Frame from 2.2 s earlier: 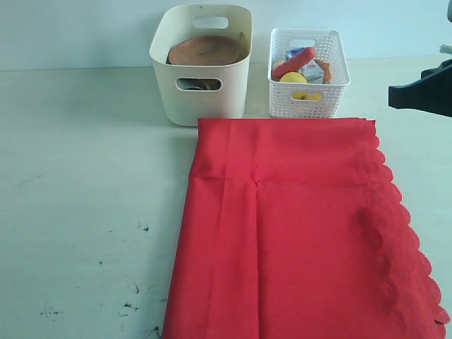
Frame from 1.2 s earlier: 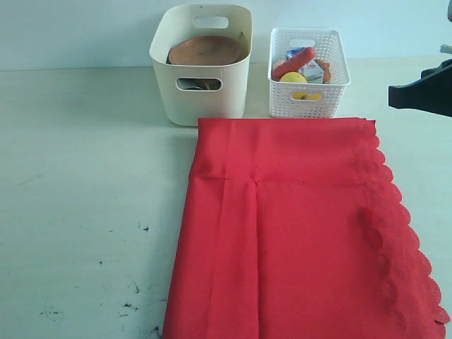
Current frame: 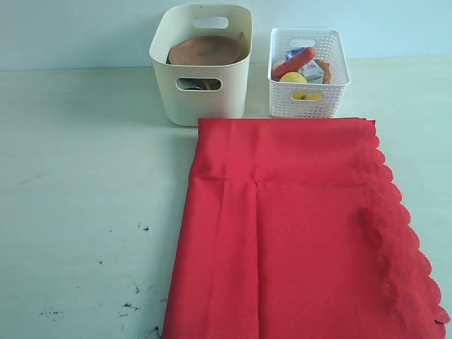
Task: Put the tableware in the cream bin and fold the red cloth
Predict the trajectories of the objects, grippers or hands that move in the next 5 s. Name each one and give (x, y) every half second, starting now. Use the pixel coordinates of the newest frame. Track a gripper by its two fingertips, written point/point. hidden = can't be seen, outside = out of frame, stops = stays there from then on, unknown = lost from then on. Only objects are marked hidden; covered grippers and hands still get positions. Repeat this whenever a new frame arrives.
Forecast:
red cloth: (297, 237) (297, 237) (297, 237) (297, 237) (297, 237) (297, 237) (299, 236) (339, 230) (394, 222) (406, 201) (407, 163)
robot's right gripper: outside outside outside outside (406, 215)/(406, 215) (345, 235)/(346, 235) (316, 231)/(316, 231) (381, 230)/(381, 230) (445, 225)/(445, 225) outside outside

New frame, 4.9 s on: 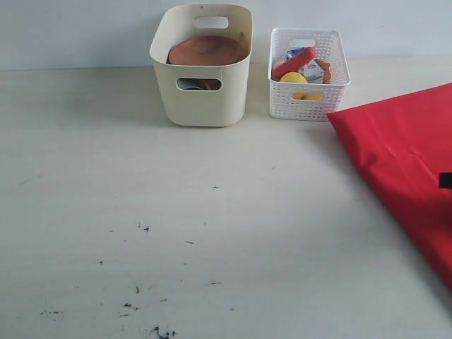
red cloth: (408, 163) (407, 160) (407, 157) (411, 149) (412, 147) (412, 143) (405, 122) (401, 113) stops
robot's right gripper: outside outside (437, 143)/(438, 143) (443, 144)/(443, 144) (447, 108)/(448, 108) outside (426, 126)/(426, 126) (412, 82)/(412, 82) outside outside outside

